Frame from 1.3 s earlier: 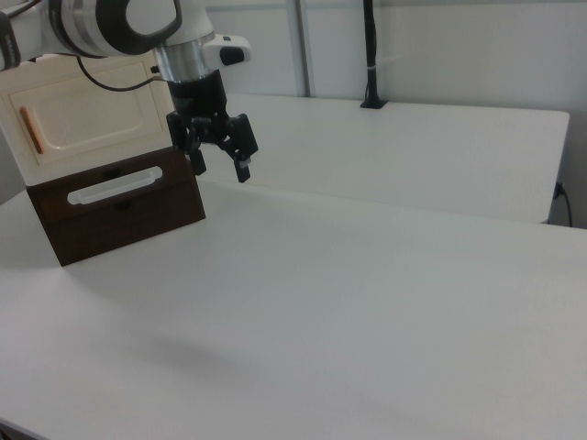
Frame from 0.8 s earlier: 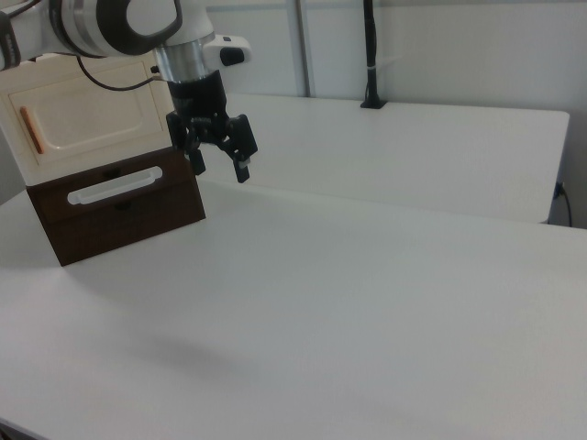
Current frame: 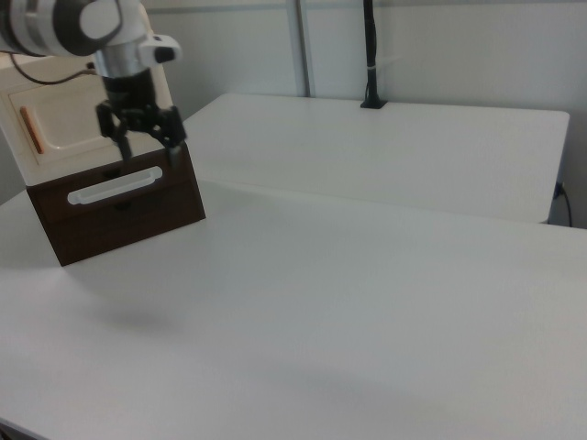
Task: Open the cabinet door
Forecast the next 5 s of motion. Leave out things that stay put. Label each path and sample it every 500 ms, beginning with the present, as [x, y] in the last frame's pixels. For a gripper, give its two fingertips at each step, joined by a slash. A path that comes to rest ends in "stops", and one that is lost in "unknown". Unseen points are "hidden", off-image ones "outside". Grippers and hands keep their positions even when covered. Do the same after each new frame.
gripper: [176, 166]/[134, 161] [89, 129]/[43, 130] [54, 122]/[12, 131] [38, 123]/[16, 128] [31, 125]/[24, 127] [32, 130]/[26, 132] [55, 141]/[21, 148] [61, 123]/[12, 132] [41, 106]/outside [8, 93]/outside outside

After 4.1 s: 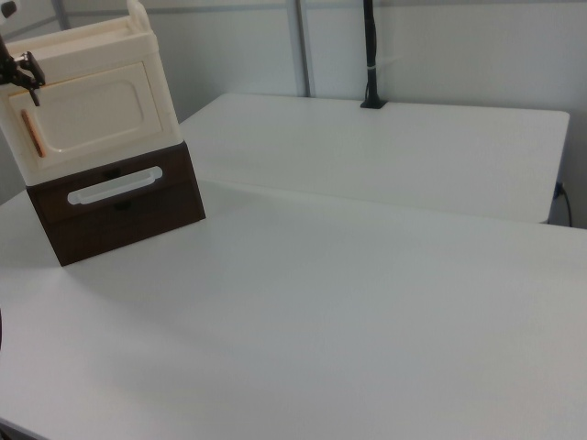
cream cabinet door with orange handle: [89, 115] [89, 115] [89, 115] [89, 116] [91, 117] [107, 120] [124, 123] [148, 119] [173, 115] [189, 111] [192, 110]
gripper: [34, 104]/outside [1, 91]/outside outside outside [6, 105]/outside [18, 108]/outside [81, 115]/[33, 123] [142, 117]/[95, 123] [172, 128]/[127, 134] [192, 139]/[148, 142] [207, 164]/[169, 162]

